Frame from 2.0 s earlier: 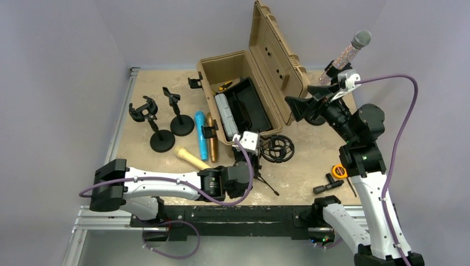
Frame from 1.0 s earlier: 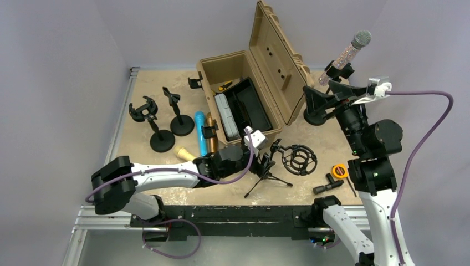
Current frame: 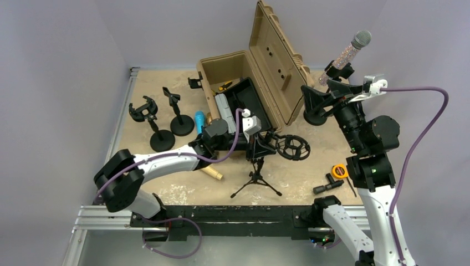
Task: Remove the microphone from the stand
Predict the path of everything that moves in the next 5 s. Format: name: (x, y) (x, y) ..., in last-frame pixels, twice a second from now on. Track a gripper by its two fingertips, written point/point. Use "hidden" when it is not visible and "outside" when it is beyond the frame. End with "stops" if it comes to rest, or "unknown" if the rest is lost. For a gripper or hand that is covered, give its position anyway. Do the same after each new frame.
black tripod stand with shock mount: (269, 160) (279, 164) (272, 152) (261, 150) (256, 151) stops
robot's left gripper: (276, 150)/(276, 152) (276, 151)/(277, 153) (269, 136)/(272, 137) (264, 144)/(277, 159) (242, 149)/(253, 169) (233, 150)/(245, 167) (222, 153)/(236, 166) (219, 156)/(229, 157) (236, 167)/(241, 155) (238, 162)/(243, 152) (239, 164)/(244, 157)
robot's right gripper: (303, 85)/(327, 79) (303, 84)/(327, 79) (302, 84)/(326, 78) (301, 84)/(324, 77) (289, 89)/(311, 79) (278, 87)/(299, 71) (206, 122)/(223, 101) (205, 120)/(223, 100) (216, 116)/(234, 96) (228, 116)/(246, 97) (230, 117)/(249, 98)

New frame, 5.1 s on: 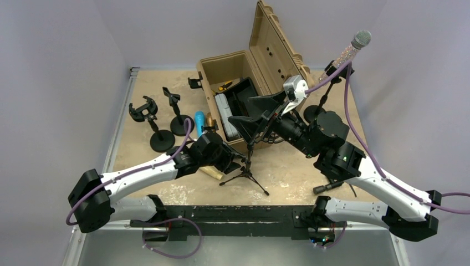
black tripod stand with shock mount: (256, 151) (256, 151) (256, 151) (259, 150) (259, 150) (258, 151) (258, 151) (258, 151) (258, 151) (256, 154) (251, 159)
robot's left gripper: (240, 165)/(244, 157) (243, 161)/(245, 158) (243, 159)/(245, 156) (252, 154)/(253, 153) (239, 158)/(245, 152) (230, 158)/(239, 147) (236, 161)/(243, 153) (242, 162)/(247, 154) (245, 161)/(247, 157) (243, 164)/(245, 160) (234, 170)/(240, 163)
robot's right gripper: (230, 116)/(249, 98) (230, 117)/(249, 99) (232, 117)/(251, 100) (233, 118)/(251, 101) (233, 118)/(251, 101) (232, 117)/(251, 100) (232, 117)/(251, 100) (231, 118)/(250, 102) (230, 119)/(249, 103) (234, 120)/(253, 103) (239, 120)/(257, 102)

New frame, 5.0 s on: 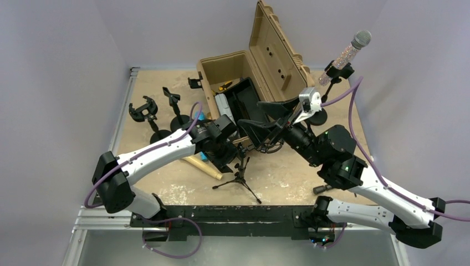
robot's left gripper: (232, 171)/(241, 162) (222, 173)/(233, 160) (235, 163)/(241, 153) (239, 166)/(242, 161) (239, 164)/(241, 161) (234, 166)/(237, 163) (233, 173)/(243, 162) (222, 172)/(234, 158) (223, 170)/(230, 162) (230, 167)/(234, 162) (237, 165)/(239, 161)
robot's right gripper: (240, 119)/(258, 102) (233, 121)/(251, 105) (229, 122)/(247, 106) (228, 122)/(246, 106) (230, 123)/(248, 107) (236, 123)/(254, 106) (235, 123)/(253, 106) (228, 124)/(245, 108) (226, 125)/(244, 109) stops

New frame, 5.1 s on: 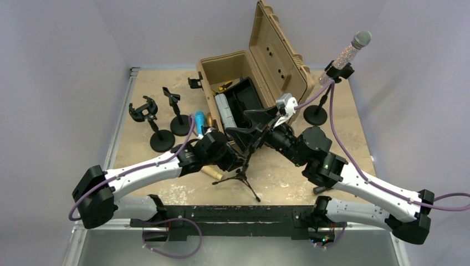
glittery microphone with silver head: (345, 57) (345, 57) (345, 57) (345, 57) (345, 57) (345, 57) (345, 57) (345, 57) (344, 62) (342, 68) (339, 90)
black round-base microphone stand: (325, 96) (325, 96) (325, 96) (325, 96) (325, 96) (325, 96) (325, 96) (325, 96) (325, 97) (326, 102) (322, 125)
black tripod stand with shock mount: (249, 156) (256, 152) (253, 157) (251, 163) (251, 168) stops
robot's left gripper: (243, 162)/(246, 159) (249, 158)/(251, 154) (241, 168)/(244, 165) (227, 176)/(244, 159) (190, 149)/(208, 139) (205, 109)/(225, 116) (207, 112)/(226, 124) (216, 117)/(234, 134) stops
robot's right gripper: (227, 128)/(244, 111) (233, 126)/(251, 109) (234, 126)/(251, 110) (236, 127)/(253, 111) (234, 118)/(253, 105) (284, 44)/(311, 53) (349, 19)/(372, 38) (361, 20)/(385, 37) (348, 29)/(365, 39) (357, 43)/(368, 51) (353, 61)/(365, 68)

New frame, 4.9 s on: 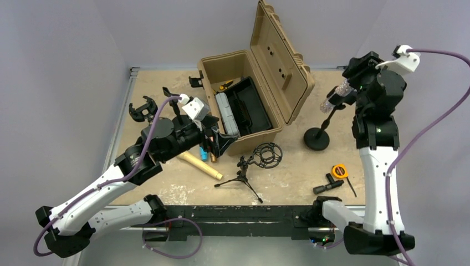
glittery microphone with silver head: (343, 88) (312, 106) (308, 111) (305, 112) (303, 112) (293, 111) (289, 114) (290, 112) (289, 110) (291, 109) (294, 101)
black round-base microphone stand: (327, 122) (293, 142) (290, 145) (290, 146) (291, 146) (286, 147) (277, 156) (277, 156) (278, 156) (278, 156) (275, 154)
robot's left gripper: (219, 119)/(237, 136) (236, 126)/(252, 144) (270, 114)/(291, 133) (291, 97)/(317, 115) (297, 100)/(316, 110) (299, 104)/(305, 113) (299, 114)/(298, 123) (300, 113)/(296, 121) (299, 110)/(295, 118) (301, 110)/(296, 118) (303, 103)/(300, 111)
robot's right gripper: (355, 59)/(368, 66) (315, 78)/(327, 81) (310, 83)/(322, 84) (319, 70)/(341, 71) (362, 67)/(384, 75) (355, 94)/(382, 95) (318, 113)/(344, 100) (295, 124)/(314, 115) (283, 132)/(299, 125) (284, 133)/(295, 127) (289, 131)/(295, 128)

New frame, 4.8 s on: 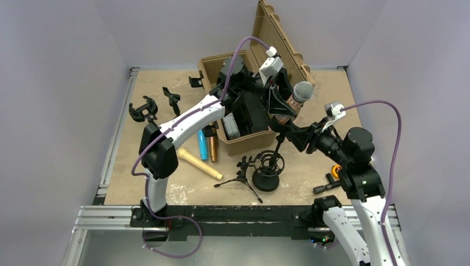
glittery microphone with silver head: (292, 104) (299, 93) (300, 91) (300, 99) (301, 107) (300, 103) (302, 99) (301, 89) (299, 77) (234, 93) (191, 144)
black round-base microphone stand: (274, 157) (276, 148) (277, 146) (275, 149) (275, 153) (275, 151) (277, 148) (275, 149) (273, 150) (275, 150) (277, 150)
robot's left gripper: (302, 106)/(298, 114) (306, 92)/(305, 100) (311, 92)/(309, 101) (312, 102)/(308, 110) (311, 111)/(307, 119) (310, 103)/(307, 111) (312, 100)/(309, 109) (314, 95)/(310, 103) (314, 75)/(313, 84) (226, 62)/(236, 65) (184, 150)/(192, 148)
robot's right gripper: (288, 132)/(293, 129) (289, 127)/(297, 123) (290, 121)/(299, 118) (288, 125)/(296, 122) (284, 127)/(300, 121) (283, 127)/(297, 121) (283, 126)/(296, 121) (286, 126)/(292, 124) (284, 126)/(293, 124) (290, 125)/(300, 125) (293, 127)/(304, 126)

